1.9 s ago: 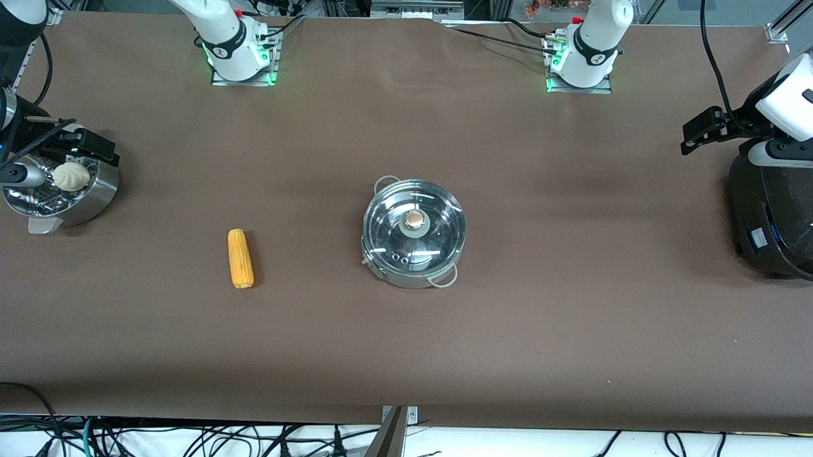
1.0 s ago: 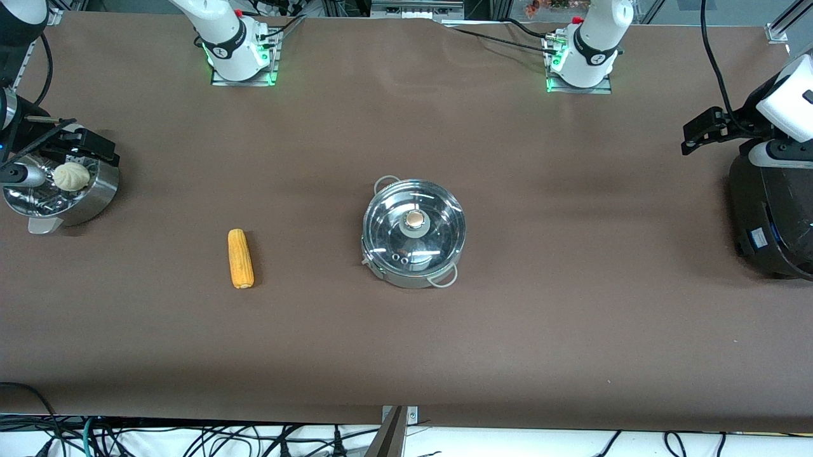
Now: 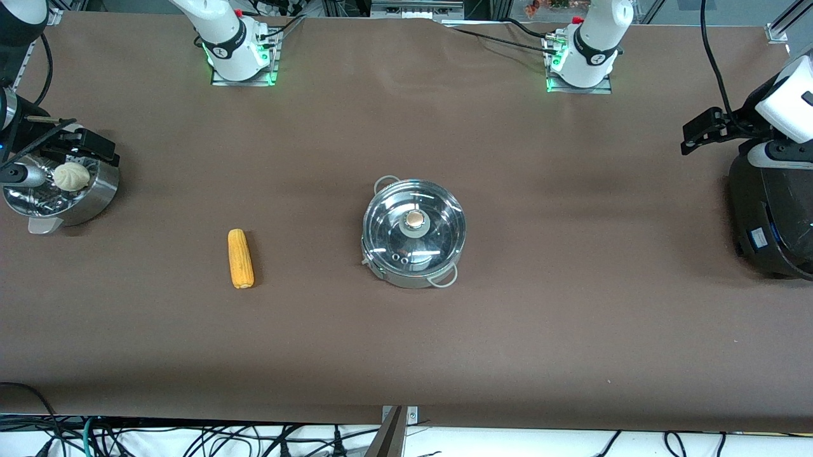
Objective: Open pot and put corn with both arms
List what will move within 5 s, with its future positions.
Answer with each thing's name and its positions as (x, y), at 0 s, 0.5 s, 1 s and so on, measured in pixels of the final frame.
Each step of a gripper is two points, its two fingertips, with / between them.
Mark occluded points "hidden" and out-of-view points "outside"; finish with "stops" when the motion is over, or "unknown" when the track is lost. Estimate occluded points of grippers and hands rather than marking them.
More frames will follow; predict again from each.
glass pot lid with knob: (414, 226) (414, 226) (414, 226) (414, 226) (414, 226) (414, 226) (414, 226) (414, 226) (413, 225) (428, 222) (479, 215)
robot's left gripper: (684, 149)/(738, 151) (683, 148)/(737, 150) (617, 133)/(667, 143) (499, 174)/(544, 186) (415, 219)/(454, 227) (394, 215)/(432, 222) (393, 218)/(431, 224) (399, 220)/(425, 225) (403, 222)/(423, 225) (403, 209)/(424, 213) (454, 201)/(477, 204)
robot's right gripper: (67, 160)/(115, 162) (67, 160)/(116, 162) (74, 165)/(122, 167) (99, 187)/(146, 187) (123, 198)/(167, 197) (167, 236)/(205, 236) (200, 264)/(237, 259) (206, 272)/(242, 263) (212, 273)/(247, 262) (218, 270)/(251, 259) (223, 272)/(255, 261)

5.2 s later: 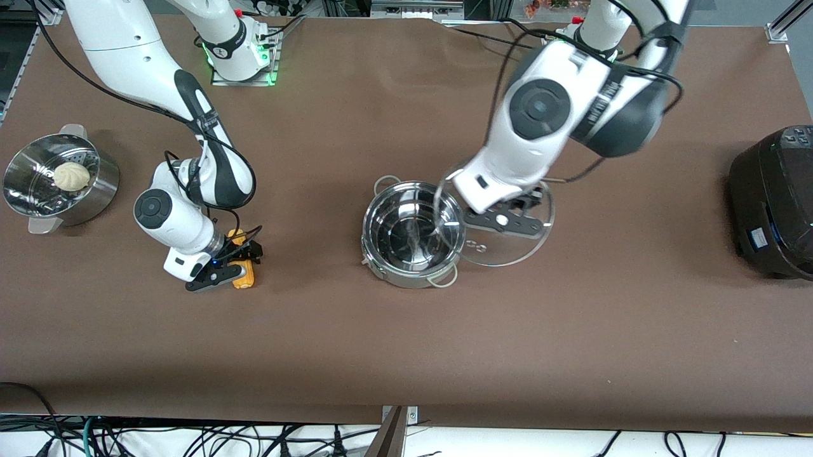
yellow corn cob: (240, 258) (240, 258) (240, 258) (239, 256) (231, 245) (228, 221) (267, 203) (306, 185) (356, 187) (388, 194) (404, 200)
glass pot lid with knob: (494, 213) (563, 231) (584, 239) (590, 231) stops
robot's left gripper: (483, 205)/(506, 209) (555, 228)/(577, 234) (580, 234)/(599, 241) (587, 226)/(604, 233) (584, 223)/(601, 231) (583, 221)/(615, 234) (596, 220)/(630, 234) (617, 199)/(655, 213) (673, 167)/(718, 181) (723, 162)/(776, 167) (714, 165)/(766, 167)
robot's right gripper: (223, 272)/(256, 261) (224, 273)/(256, 262) (231, 272)/(251, 265) (233, 272)/(249, 267) (225, 258)/(237, 253) (218, 237)/(231, 233) (251, 218)/(265, 216) (297, 198)/(312, 197) (351, 195)/(363, 196) (381, 206)/(393, 206) (396, 211)/(408, 212)

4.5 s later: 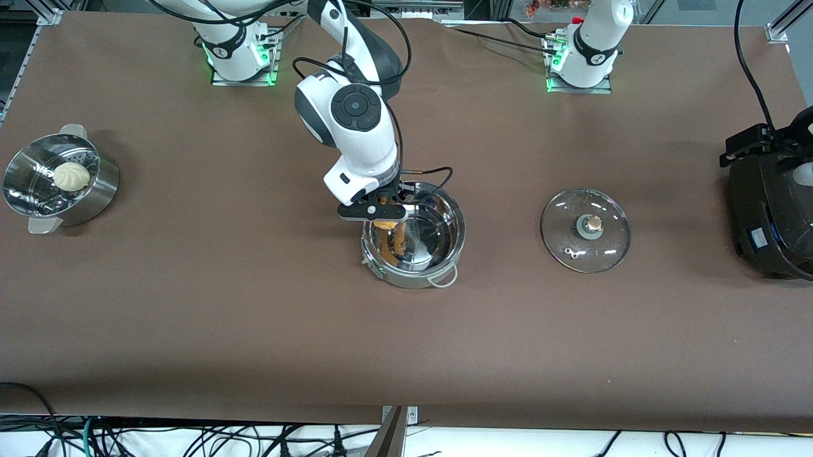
yellow corn cob: (387, 194) (404, 200) (411, 207) (411, 217) (410, 227) (415, 231) stops
robot's left gripper: (723, 161)/(776, 168) (714, 165)/(766, 167) (717, 156)/(770, 159) (717, 155)/(770, 157) (713, 154)/(766, 156) (713, 154)/(766, 156) (712, 154)/(765, 156) stops
robot's right gripper: (380, 206)/(392, 206) (395, 211)/(407, 212) (408, 214)/(419, 215) (405, 226)/(416, 227) (401, 228)/(419, 229) (390, 227)/(426, 229) (390, 224)/(428, 225) (333, 226)/(376, 227) (202, 252)/(249, 256) (80, 238)/(131, 239) (61, 197)/(110, 200)

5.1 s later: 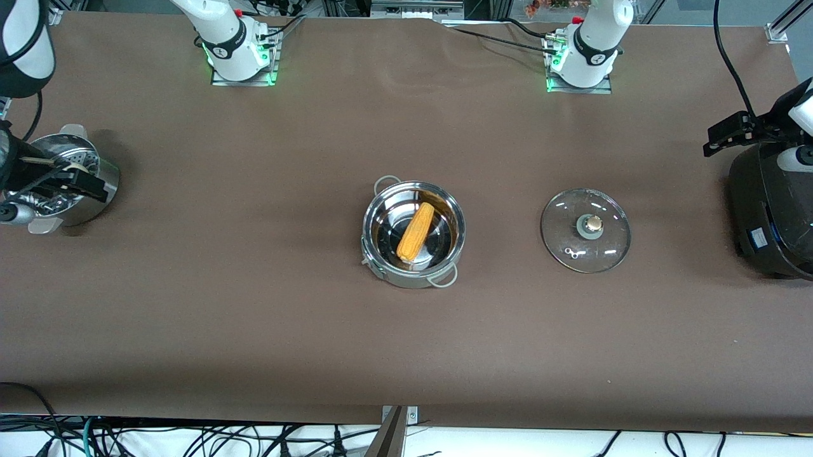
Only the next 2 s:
robot's right gripper: (55, 194)/(104, 198) (41, 206)/(92, 210) (37, 189)/(88, 194) (44, 182)/(96, 184) (49, 183)/(101, 184)

